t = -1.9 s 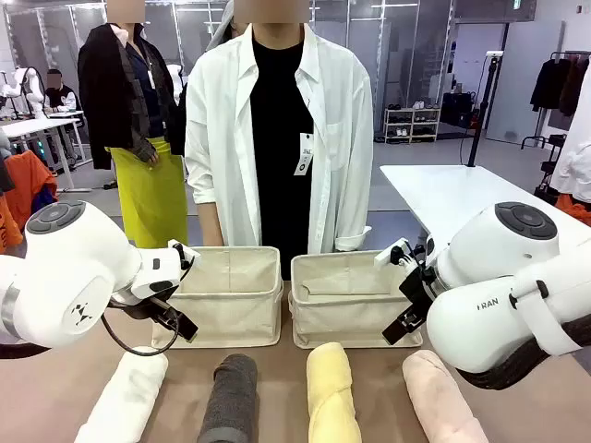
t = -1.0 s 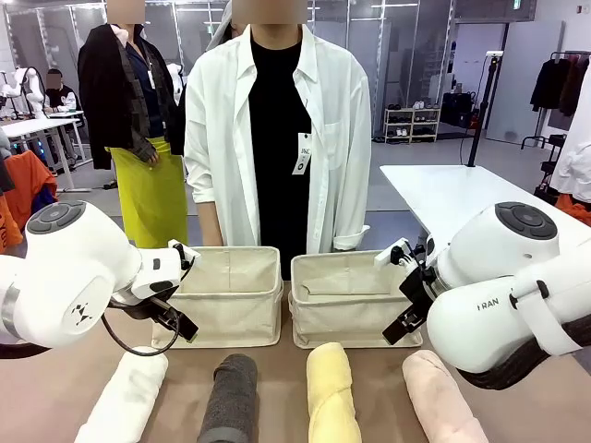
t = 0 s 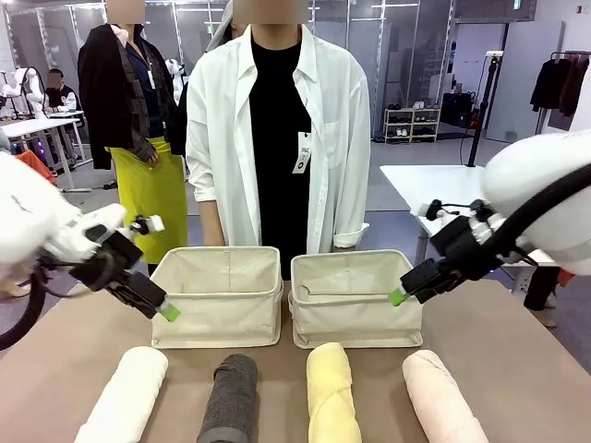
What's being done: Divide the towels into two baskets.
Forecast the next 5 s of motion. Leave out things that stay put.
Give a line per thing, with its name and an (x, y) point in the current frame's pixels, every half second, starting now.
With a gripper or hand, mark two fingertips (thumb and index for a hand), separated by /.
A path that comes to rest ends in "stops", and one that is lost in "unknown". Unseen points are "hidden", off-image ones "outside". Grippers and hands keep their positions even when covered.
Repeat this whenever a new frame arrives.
hand on the right: outside outside outside outside (353, 228)/(361, 239) (354, 235)/(363, 250) (355, 245)/(364, 264) (343, 243)/(353, 264) (333, 240)/(344, 260) (333, 239)/(346, 259) (338, 238)/(352, 259)
robot's left gripper: (177, 320)/(157, 313) (105, 285)/(104, 305) (5, 290)/(8, 319) outside stops
robot's right gripper: (418, 299)/(392, 301) (461, 308)/(452, 281) outside/(585, 293) outside outside outside outside outside outside outside outside

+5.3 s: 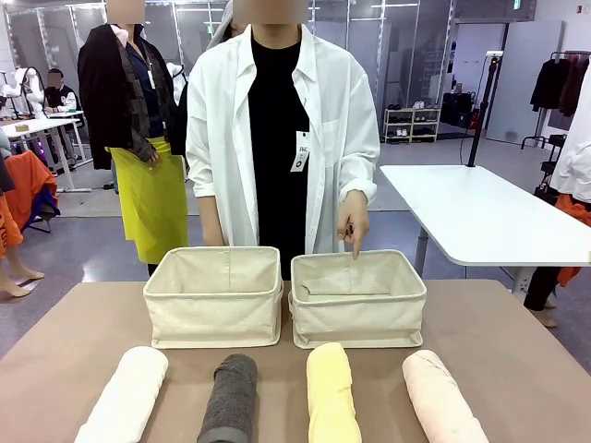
pink rolled towel: (444, 402) (444, 402) (444, 402) (444, 402) (444, 402) hidden hidden hidden (481, 400) (471, 365) (454, 306)
hand on the right: (341, 238)/(355, 259) (344, 239)/(359, 260) (346, 243)/(360, 266) (347, 247)/(361, 271) (348, 250)/(362, 275) (347, 251)/(363, 276) (347, 250)/(363, 275) stops
robot's right gripper: outside/(587, 258) (527, 286)/(494, 272) (472, 323)/(433, 323) (443, 369)/(403, 372) (441, 388)/(401, 391) (436, 398)/(411, 399) (428, 399)/(411, 399) (427, 398)/(413, 399) (434, 392)/(419, 394) (439, 356)/(430, 362) (404, 306)/(403, 317)

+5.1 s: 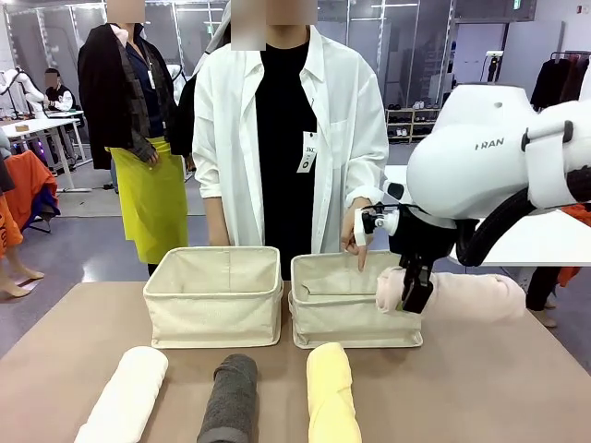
pink rolled towel: (451, 294) (442, 285) (411, 268) (370, 254) (357, 267) (353, 284) (350, 299) (348, 305) stops
robot's right gripper: (400, 301)/(401, 312) (397, 296)/(398, 308) (368, 274)/(369, 284) (333, 258)/(334, 266) (325, 275)/(326, 283) (326, 279)/(328, 292) (325, 272)/(328, 291) (326, 273)/(328, 292) (326, 273)/(328, 291) (345, 255)/(348, 264) (423, 287)/(434, 280)

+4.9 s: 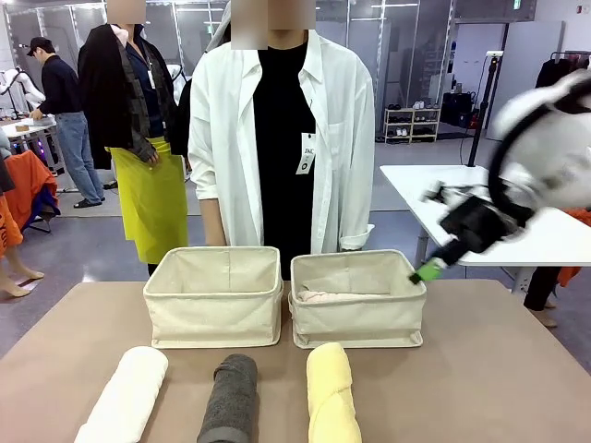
hand on the left: outside outside outside (245, 242)/(235, 255) (240, 228)/(227, 245) (240, 241)/(225, 264) (235, 237)/(221, 261) (231, 234)/(218, 258) (231, 234)/(219, 259) stops
robot's left gripper: outside outside outside outside outside outside outside (40, 313)/(20, 330) (98, 332)/(69, 340) (127, 355)/(92, 358) (146, 368)/(109, 369)
robot's right gripper: (404, 278)/(413, 274) (519, 313)/(539, 293) outside stops

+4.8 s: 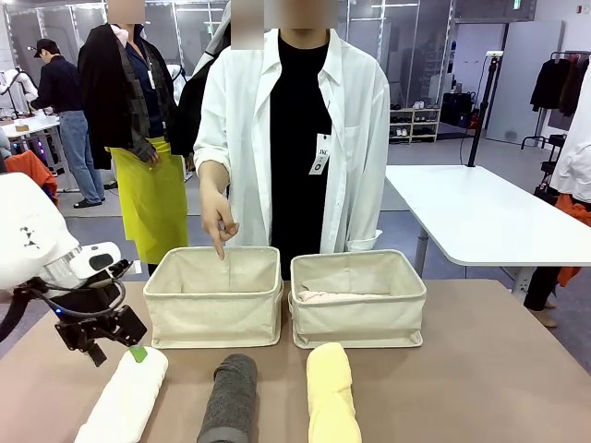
white rolled towel: (124, 401) (124, 401) (123, 401) (123, 401) (117, 382) (112, 363) (116, 349) (127, 340) (157, 312) (188, 285) (207, 269)
hand on the left: (233, 234)/(223, 259) (235, 233)/(225, 259) (237, 231)/(227, 258) (238, 229)/(229, 258) (238, 229)/(229, 258) (237, 229)/(228, 258) (235, 232)/(226, 261) (232, 238)/(223, 267) (228, 246)/(219, 268) (223, 253)/(215, 270) (221, 258)/(213, 270)
robot's left gripper: (140, 359)/(104, 361) (152, 378)/(114, 378) (153, 392)/(122, 390) (148, 389)/(129, 388) (139, 366)/(123, 363) (140, 372)/(140, 357) (154, 353)/(164, 330) (159, 348)/(169, 325) (194, 279)/(203, 264) (218, 271)/(228, 259) (223, 282)/(239, 264)

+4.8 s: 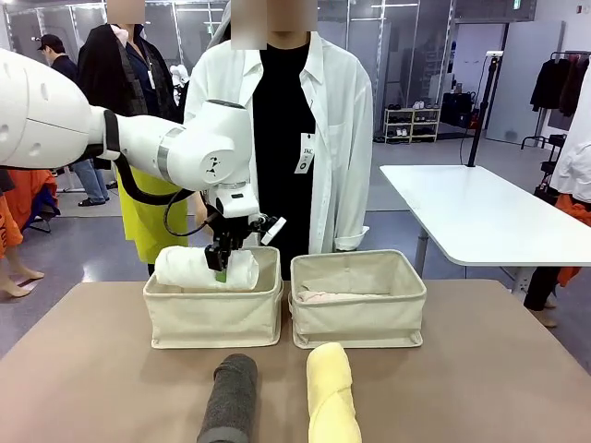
hand on the left: (221, 258)/(213, 270) outside outside outside outside outside outside outside (237, 259)/(229, 272) (237, 244)/(227, 258) (237, 224)/(223, 240)
robot's left gripper: (222, 277)/(232, 265) (223, 283)/(238, 265) (218, 281)/(234, 259) (221, 284)/(237, 262) (221, 283)/(237, 261) (197, 267)/(209, 249) (111, 280)/(127, 277) outside/(8, 345) outside stops

